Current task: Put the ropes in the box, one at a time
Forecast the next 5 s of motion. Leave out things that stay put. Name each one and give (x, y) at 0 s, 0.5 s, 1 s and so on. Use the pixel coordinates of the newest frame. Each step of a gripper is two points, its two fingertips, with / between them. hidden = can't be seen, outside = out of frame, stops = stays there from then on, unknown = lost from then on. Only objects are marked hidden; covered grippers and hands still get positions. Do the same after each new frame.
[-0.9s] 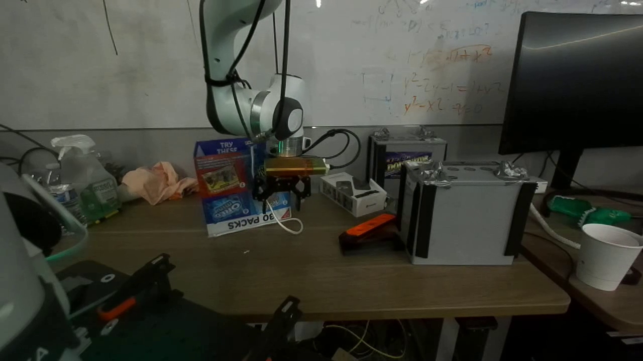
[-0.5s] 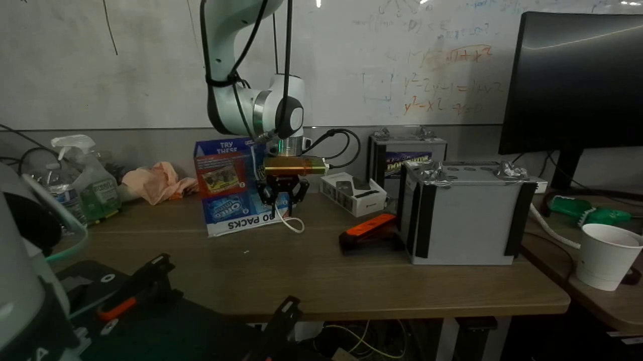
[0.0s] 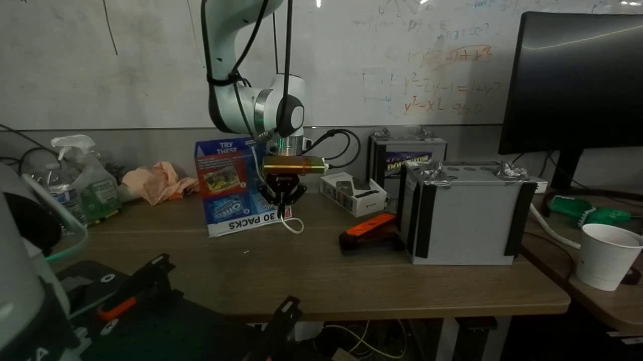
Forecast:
white rope: (288, 221) (283, 217) (262, 184) (250, 134) (242, 86) (232, 68) (230, 71) (227, 74) (227, 95) hidden hidden
gripper: (282, 217)/(280, 217) (277, 207)/(275, 207) (266, 148)/(265, 148) (248, 68)/(247, 68) outside outside outside outside (220, 29)/(219, 30) (222, 32)/(215, 35) (237, 9)/(221, 23)

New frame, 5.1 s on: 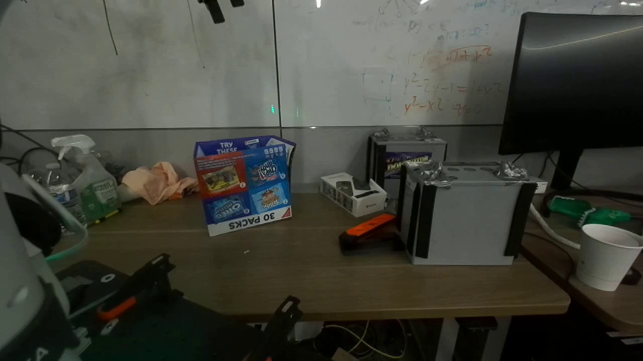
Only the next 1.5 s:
gripper: (240, 5)/(222, 21) outside (276, 10)/(203, 22) (233, 18)/(158, 16)

